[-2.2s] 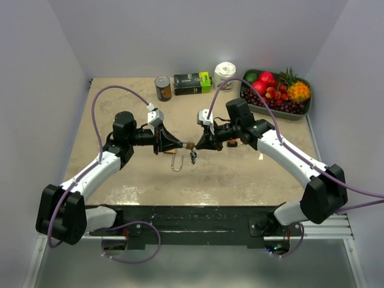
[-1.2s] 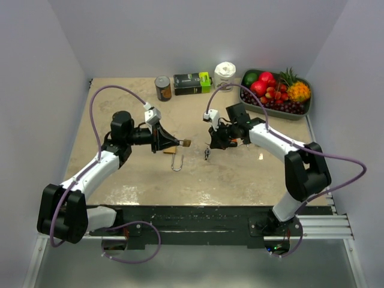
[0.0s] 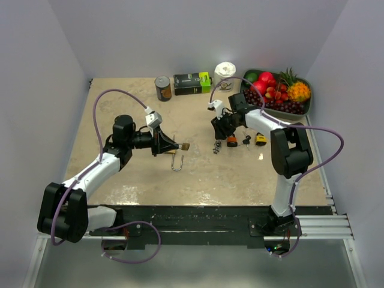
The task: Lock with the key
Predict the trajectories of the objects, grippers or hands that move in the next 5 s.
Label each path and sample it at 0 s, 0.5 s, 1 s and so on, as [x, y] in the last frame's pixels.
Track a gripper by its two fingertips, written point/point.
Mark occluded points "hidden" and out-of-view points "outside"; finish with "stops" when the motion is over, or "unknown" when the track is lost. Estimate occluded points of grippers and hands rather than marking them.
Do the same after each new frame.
small brass padlock: [183, 146] [184, 147] [185, 146] [184, 145] [186, 143] [188, 140] hidden hidden [206, 145] stops
robot's left gripper: [178, 145]/[178, 146] [180, 146]/[180, 146] [181, 145]/[182, 145] [182, 145]/[182, 145] [181, 144]/[182, 144] [154, 125]/[161, 124] [148, 125]/[155, 122] [147, 125]/[155, 123] [147, 126]/[155, 124] [153, 136]/[168, 137] [159, 141]/[177, 142]
robot's right gripper: [216, 138]/[220, 133] [206, 131]/[214, 117] [189, 153]/[191, 136] [187, 152]/[187, 138] [187, 149]/[187, 143] [195, 146]/[199, 142] [202, 150]/[207, 149] [203, 147]/[209, 147] [198, 146]/[212, 147] [194, 135]/[211, 133] [200, 116]/[220, 108]

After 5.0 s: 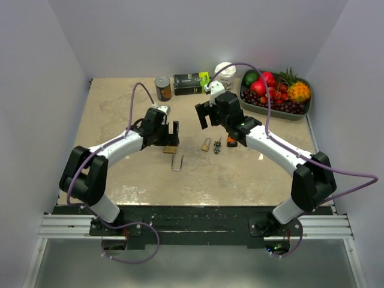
large long-shackle brass padlock: [173, 154] [173, 154] [173, 154] [172, 155] [170, 157] [174, 166] [177, 170] [178, 173] [179, 172] [182, 169] [185, 164]
small silver keys on a ring: hidden hidden hidden hidden [178, 144] [186, 155] hidden hidden hidden hidden hidden
robot's left gripper: [159, 141]/[178, 142] [160, 147]/[176, 148] [162, 149]/[174, 150] [165, 150]/[177, 152] [168, 148]/[176, 153] [178, 160]/[181, 164] [183, 165]/[183, 169] [185, 166]/[184, 170] [186, 167]/[185, 171] [179, 145]/[179, 154] [153, 113]/[163, 128]
robot's right gripper: [201, 117]/[220, 108] [205, 118]/[224, 110] [205, 121]/[224, 113] [200, 129]/[215, 116] [204, 153]/[208, 132] [195, 172]/[188, 150] [189, 174]/[183, 160] [183, 173]/[179, 164] [181, 171]/[179, 167] [183, 165]/[182, 162] [189, 163]/[188, 159]

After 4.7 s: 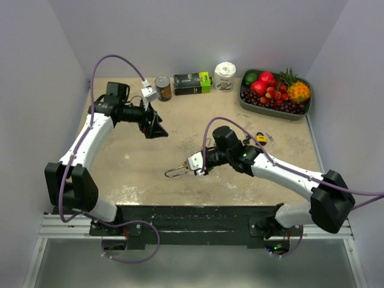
large long-shackle brass padlock: [183, 169] [187, 158] [185, 153] [184, 151] [184, 150] [184, 149] [184, 147] [184, 146] stops
robot's left gripper: [162, 121]/[168, 134] [155, 114]/[162, 132] [169, 141]/[169, 161] [172, 148]/[172, 156] [173, 154]/[173, 155] [173, 153]/[173, 154] [172, 149]/[172, 150] [172, 152]/[172, 152] [172, 152]/[173, 153] [175, 150]/[175, 150] [177, 151]/[177, 152]
robot's right gripper: [186, 166]/[185, 163] [191, 159]/[191, 155] [189, 154]/[189, 151] [186, 155]/[186, 151] [186, 153]/[186, 150] [185, 153]/[185, 149] [190, 153]/[189, 141] [192, 157]/[190, 145] [190, 155]/[189, 148] stops

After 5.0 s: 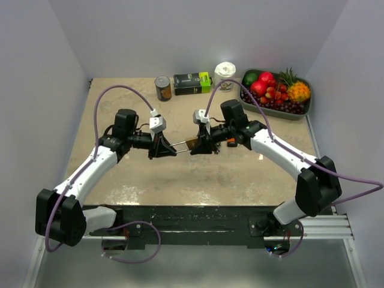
large long-shackle brass padlock: [187, 145] [189, 146] [190, 146] [190, 147] [188, 149] [187, 152] [184, 153] [175, 149] [169, 146] stops
small silver keys on a ring: hidden hidden hidden hidden [202, 147] [202, 151] [202, 153] [201, 148] [193, 148] [189, 148] [188, 146]
robot's left gripper: [177, 152]/[178, 152] [181, 153]/[181, 154] [185, 153]/[185, 154] [185, 154]/[185, 155] [178, 154]/[178, 155] [178, 155]/[178, 156] [175, 156]/[175, 157] [163, 157]/[164, 158] [161, 154]/[161, 155] stops
robot's right gripper: [189, 154]/[189, 150] [190, 155]/[190, 152] [191, 157]/[191, 154] [192, 158]/[192, 154] [200, 155]/[196, 142] [200, 154]/[198, 146] [199, 149]/[199, 149] [204, 139]/[204, 139] [192, 144]/[192, 144] [191, 150]/[191, 150] [191, 142]/[193, 141]

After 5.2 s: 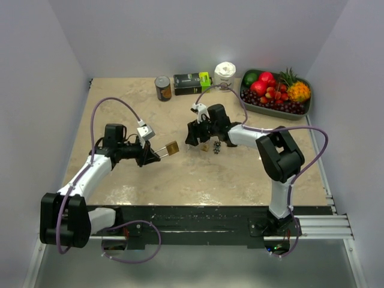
large long-shackle brass padlock: [167, 150] [169, 154] [171, 158] [172, 156] [175, 149] [185, 116] [178, 115] [171, 114] [168, 115] [167, 118] [163, 128]
robot's left gripper: [160, 157]/[160, 158] [159, 160]/[159, 161] [162, 161]/[162, 162] [162, 161]/[162, 161] [161, 151]/[163, 158] [142, 119]/[154, 116] [158, 115]/[164, 106] [164, 118]/[170, 109] [164, 122]/[170, 113] [164, 122]/[169, 113] [164, 126]/[169, 118]
robot's right gripper: [186, 142]/[195, 136] [189, 159]/[188, 143] [178, 163]/[176, 151] [177, 162]/[176, 155] [177, 158]/[177, 156] [187, 117]/[189, 116] [171, 114]/[173, 113] [169, 118]/[171, 118] [167, 120]/[170, 119] [165, 122]/[168, 121] [162, 125]/[174, 120]

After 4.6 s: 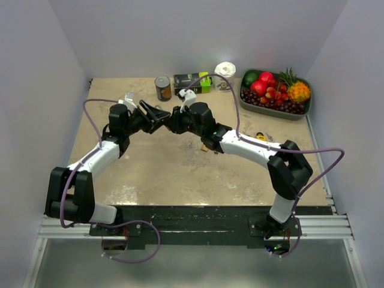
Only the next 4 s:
large long-shackle brass padlock: [166, 118] [162, 131] [163, 138] [166, 139] [170, 140] stops
robot's left gripper: [165, 121]/[169, 114] [161, 133]/[168, 125] [155, 143]/[166, 140] [162, 144]/[173, 144] [164, 142]/[176, 142] [166, 141]/[177, 141] [162, 140]/[180, 141] [146, 103]/[164, 103] [143, 132]/[160, 135]
robot's right gripper: [165, 122]/[168, 122] [164, 126]/[179, 119] [198, 113]/[216, 109] [207, 118]/[226, 114] [211, 120]/[229, 116] [212, 120]/[230, 116] [212, 120]/[231, 117] [219, 104]/[238, 101] [219, 126]/[236, 123]

